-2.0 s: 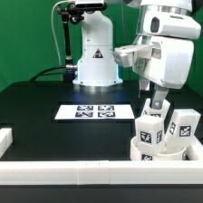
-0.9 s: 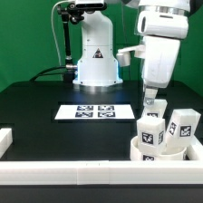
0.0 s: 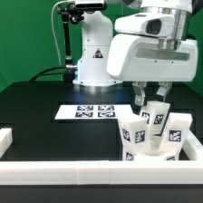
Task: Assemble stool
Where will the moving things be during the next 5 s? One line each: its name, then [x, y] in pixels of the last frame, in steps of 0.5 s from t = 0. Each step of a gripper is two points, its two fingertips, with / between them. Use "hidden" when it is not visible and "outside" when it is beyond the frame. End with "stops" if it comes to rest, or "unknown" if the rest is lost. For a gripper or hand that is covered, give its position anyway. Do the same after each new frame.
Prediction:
round white stool seat: [151, 152] [149, 151] [146, 151] [144, 150] [146, 150] stops
white tagged stool leg: [134, 134] [130, 132] [126, 130] [122, 128] [124, 127] [125, 126] stops
white tagged stool leg: [175, 134] [170, 134] [165, 134] [160, 135] stops
gripper: [144, 105]/[156, 104] [143, 103]/[160, 104] [144, 103]/[162, 104] [146, 103]/[163, 105] [151, 103]/[164, 106] [156, 103]/[163, 107] [157, 101]/[165, 106] [155, 92]/[171, 97] [151, 94]/[183, 96] [147, 95]/[184, 94] [148, 98]/[179, 95]

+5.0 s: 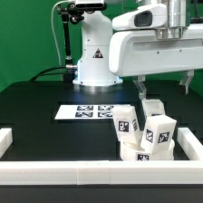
round white stool seat: [147, 149] [147, 149] [147, 149] [147, 149] [147, 149] [145, 148] [143, 147] [141, 147] [139, 146] stops
white tagged stool leg: [126, 125] [126, 125] [126, 125] [126, 125] [126, 124] [125, 123] [124, 121] [124, 120] [123, 119] stops
white tagged stool leg: [158, 135] [158, 135] [158, 135] [158, 135] [158, 134] [154, 133] [147, 132] [141, 132] [135, 132] [133, 131] [135, 131]
gripper: [148, 98]/[179, 95] [148, 99]/[171, 94] [151, 102]/[159, 97] [159, 108]/[153, 102] [157, 111]/[153, 107] [155, 110]/[154, 107] [152, 110]/[156, 107] [151, 107]/[165, 107] [151, 107]/[168, 108] [149, 107]/[167, 109] [153, 107]/[168, 111]

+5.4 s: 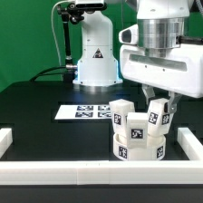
white tagged stool leg: [159, 119] [161, 120] [163, 120] stops
white tagged stool leg: [137, 131] [140, 131] stops
gripper: [155, 107]/[168, 111] [159, 107]/[166, 112] [166, 109]/[164, 112] [168, 104]/[166, 110] [163, 104]/[170, 109] [162, 100]/[189, 103] [159, 101]/[192, 102] [156, 102]/[192, 100] [155, 104]/[186, 100] [159, 106]/[178, 101] [158, 112]/[170, 107]

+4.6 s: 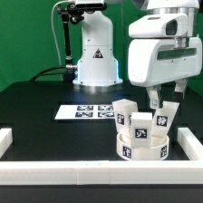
round white stool seat: [143, 145] [143, 145] [141, 146] [142, 146] [148, 145] [155, 145] [159, 144] stops
white tagged stool leg: [163, 120] [163, 121] [163, 121] [164, 122] [165, 123] [169, 122] [172, 122] stops
white tagged stool leg: [125, 119] [125, 119] [124, 119] [125, 119] [132, 118] [140, 117] [146, 116] [149, 114] [150, 114] [148, 114] [148, 115]
white tagged stool leg: [141, 131] [141, 131] [140, 131] [141, 132] [144, 130] [153, 130] [152, 129] [147, 127] stops
gripper: [159, 107]/[176, 101] [158, 112]/[167, 108] [158, 112]/[166, 109] [155, 111]/[169, 109] [154, 111]/[172, 111] [162, 110]/[180, 111] [168, 109]/[183, 111] [171, 109]/[182, 111] [176, 108]/[178, 111] [180, 109]/[173, 113] [184, 100]/[175, 107]

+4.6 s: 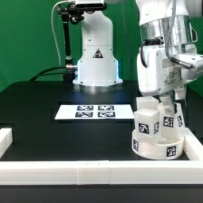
round white stool seat: [158, 143] [158, 143] [158, 143] [158, 143] [158, 143] [158, 143] [158, 143] [158, 143] [158, 143] [156, 143] [154, 142]
white tagged stool leg: [147, 127] [147, 127] [147, 127] [147, 127] [147, 127] [147, 127] [147, 127] [147, 127] [147, 127] [144, 125] [141, 124]
gripper: [180, 109]/[173, 113] [185, 97]/[177, 103] [181, 99]/[181, 104] [179, 97]/[201, 100] [174, 98]/outside [167, 99]/outside [167, 99]/[200, 96] [170, 103]/[187, 99] [170, 110]/[183, 105] [164, 116]/[178, 110] [167, 115]/[175, 112]

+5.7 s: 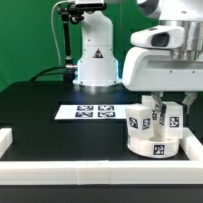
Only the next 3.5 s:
white tagged stool leg: [171, 121] [172, 121] [172, 121] [173, 121] [174, 122] stops
white tagged stool leg: [152, 113] [159, 112] [158, 112] [157, 112] [157, 112] stops
gripper: [164, 113]/[180, 113] [165, 113]/[183, 114] [166, 112]/[183, 115] [168, 111]/[183, 115] [170, 112]/[180, 116] [175, 113]/[176, 117] [178, 113]/[174, 117] [180, 114]/[172, 117]

